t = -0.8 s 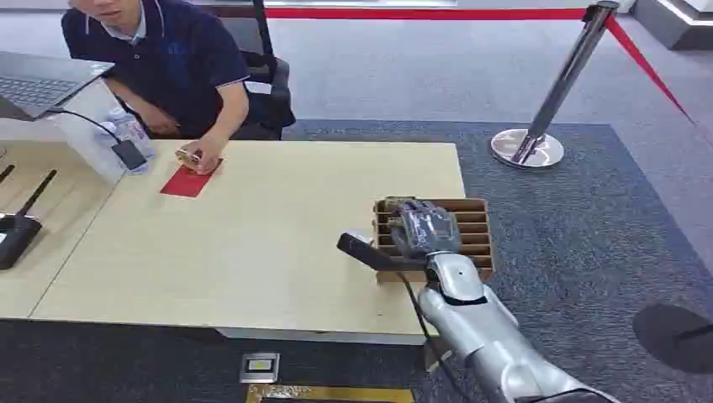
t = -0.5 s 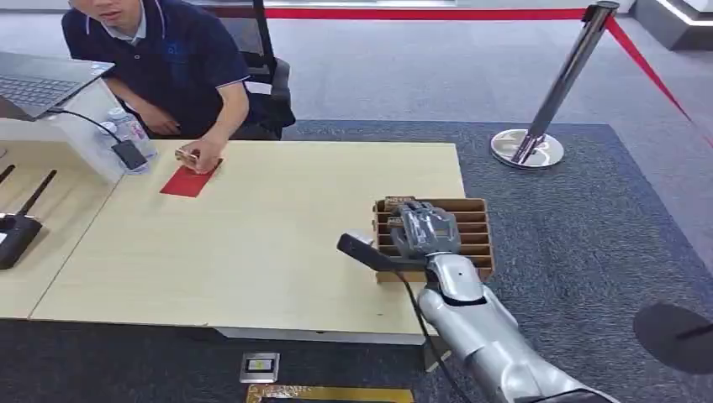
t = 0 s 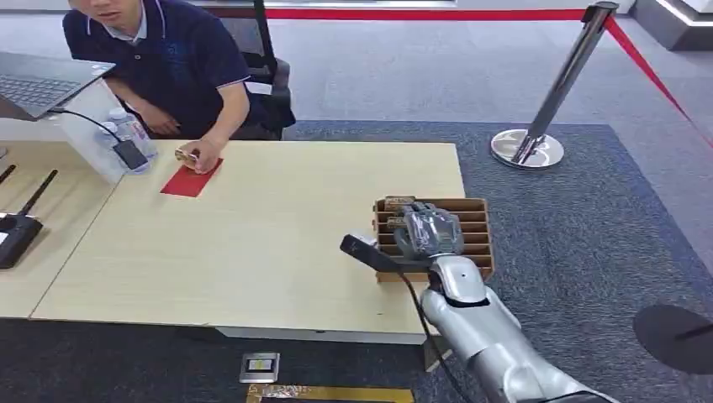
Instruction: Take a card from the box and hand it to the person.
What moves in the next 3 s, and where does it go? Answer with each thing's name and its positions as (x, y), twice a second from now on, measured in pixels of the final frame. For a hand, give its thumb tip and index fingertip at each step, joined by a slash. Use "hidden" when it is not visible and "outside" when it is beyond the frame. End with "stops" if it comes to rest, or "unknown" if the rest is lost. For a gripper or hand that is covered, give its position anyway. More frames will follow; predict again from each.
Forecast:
gold patterned card: (188, 159) (187, 158) (190, 165) (193, 171) stops
gold patterned card: (401, 223) (404, 222) (400, 213) (395, 205) (341, 177) (271, 157) (244, 165)
robot hand: (398, 230)/(405, 208) (400, 227)/(403, 215) (394, 219)/(396, 206) (389, 211)/(389, 196) (335, 184)/(333, 168) (268, 164)/(263, 147) (245, 170)/(237, 155)
human hand on the right: (180, 151)/(195, 167) (179, 150)/(193, 166) (180, 149)/(192, 164) (180, 147)/(192, 161) (228, 140)/(228, 157) (273, 135)/(256, 152) (269, 138)/(242, 149)

